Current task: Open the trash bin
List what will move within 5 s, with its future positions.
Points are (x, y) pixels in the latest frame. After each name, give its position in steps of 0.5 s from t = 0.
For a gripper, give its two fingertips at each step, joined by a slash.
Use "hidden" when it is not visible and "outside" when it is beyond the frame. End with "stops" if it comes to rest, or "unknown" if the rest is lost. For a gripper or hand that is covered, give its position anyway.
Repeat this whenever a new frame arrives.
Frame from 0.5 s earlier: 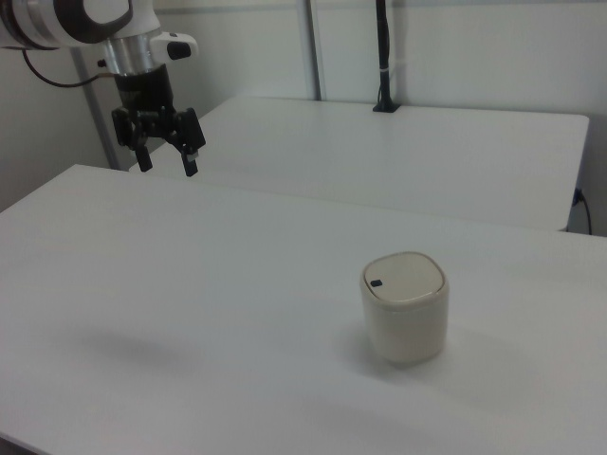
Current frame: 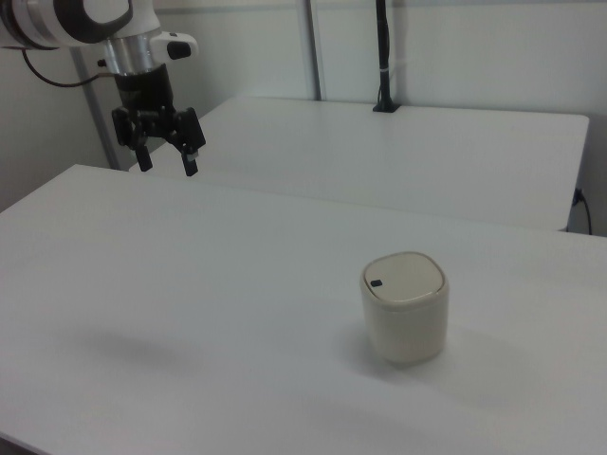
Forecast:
gripper: (192, 175)/(150, 171) (190, 175)/(151, 171) (175, 179)/(170, 179) (212, 180)/(212, 180) (295, 209)/(295, 209) (361, 240)/(360, 240) (388, 280)/(388, 280) (391, 288)/(390, 288) (387, 272)/(387, 272) (303, 201)/(302, 201) (217, 179)/(216, 179)

